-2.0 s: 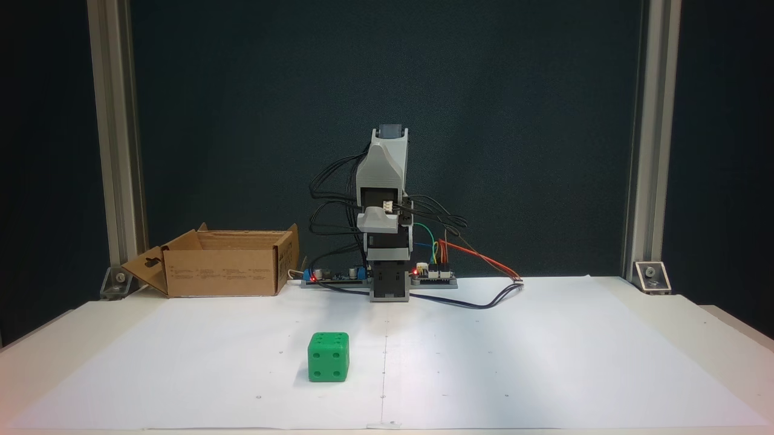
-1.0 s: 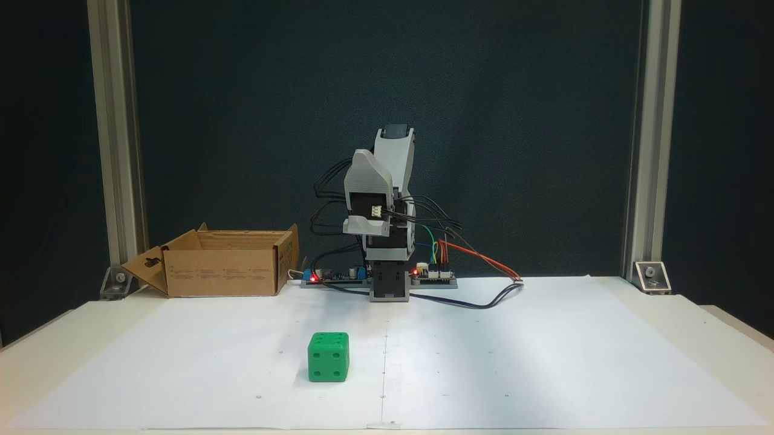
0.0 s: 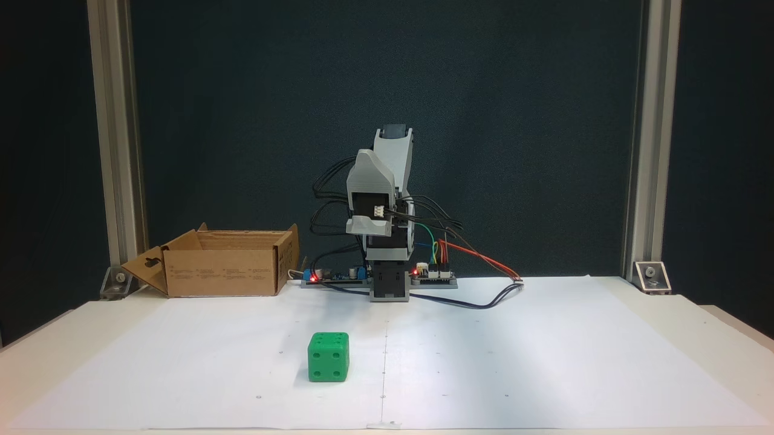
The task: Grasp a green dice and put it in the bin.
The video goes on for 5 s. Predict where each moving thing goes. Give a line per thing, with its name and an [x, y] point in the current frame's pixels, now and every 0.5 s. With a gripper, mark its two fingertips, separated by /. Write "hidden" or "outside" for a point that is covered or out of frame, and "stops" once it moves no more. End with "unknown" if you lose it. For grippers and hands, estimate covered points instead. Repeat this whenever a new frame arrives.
robot gripper: [364, 152]/[358, 221] [366, 152]/[360, 221] [359, 208]/[363, 279] [368, 209]/[372, 261] [377, 210]/[381, 242] [359, 212]/[369, 232] [329, 233]/[344, 242] [317, 266]/[332, 263] [317, 296]/[333, 286] [314, 320]/[330, 302] [316, 344]/[331, 323]

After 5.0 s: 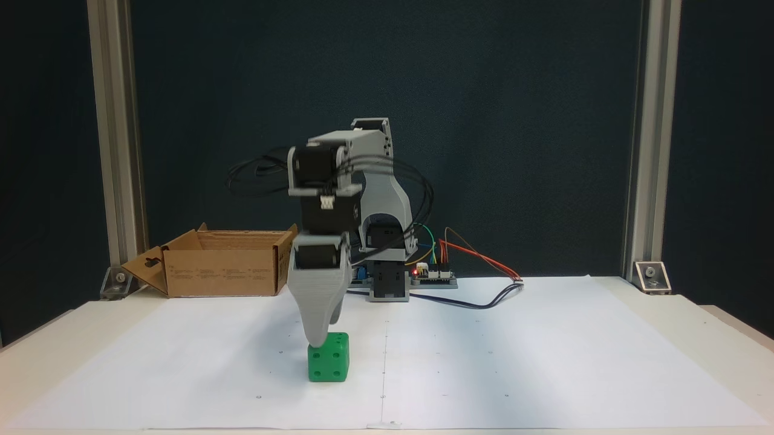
green dice: [328, 356] [328, 356] [328, 356] [330, 355] [330, 311] [313, 217] [252, 169] [228, 209] [232, 236] hidden hidden
robot gripper: [316, 344]/[331, 323] [317, 358]/[333, 335] [319, 369]/[335, 344] [322, 375]/[335, 350] [322, 329]/[335, 312] [301, 226]/[322, 220] [231, 170]/[265, 180] [209, 211]/[246, 217] [213, 239]/[250, 240] [182, 195]/[228, 215] [195, 111]/[242, 164]

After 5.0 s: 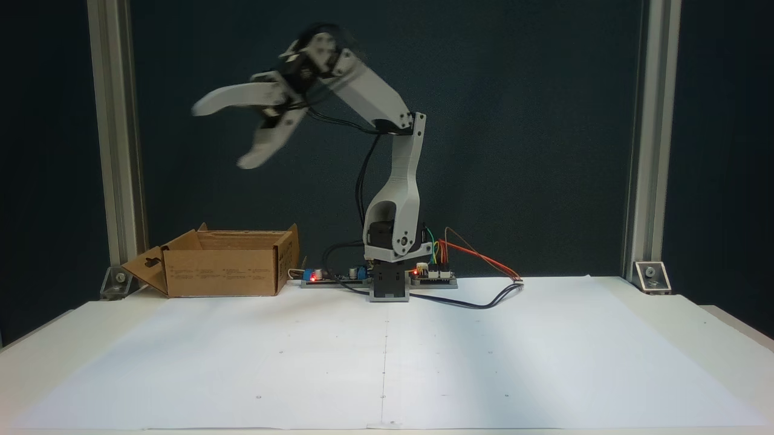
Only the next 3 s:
robot gripper: [195, 111]/[242, 164] [346, 118]/[359, 179] [361, 112]/[365, 189] [361, 150]/[368, 234] [368, 191]/[371, 272] [376, 158]/[370, 231] [375, 146]/[371, 213]

